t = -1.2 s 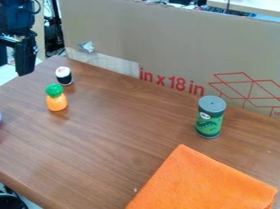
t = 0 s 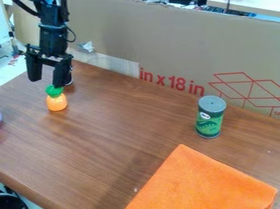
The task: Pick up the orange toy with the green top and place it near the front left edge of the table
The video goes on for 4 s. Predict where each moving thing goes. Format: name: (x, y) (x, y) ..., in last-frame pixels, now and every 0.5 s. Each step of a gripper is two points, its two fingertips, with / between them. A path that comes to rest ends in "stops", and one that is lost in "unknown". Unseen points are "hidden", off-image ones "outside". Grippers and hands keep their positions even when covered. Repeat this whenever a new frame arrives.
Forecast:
orange toy with green top: (56, 98) (56, 98) (52, 97) (44, 93) (42, 92) (36, 111) (37, 131) (38, 150) (40, 169)
black robot gripper: (35, 80)/(59, 86) (39, 85)/(63, 90) (39, 92)/(63, 95) (31, 96)/(54, 98) (28, 95)/(51, 98) (21, 113)/(44, 120) (21, 121)/(45, 129) (24, 127)/(49, 136) (27, 132)/(52, 142)

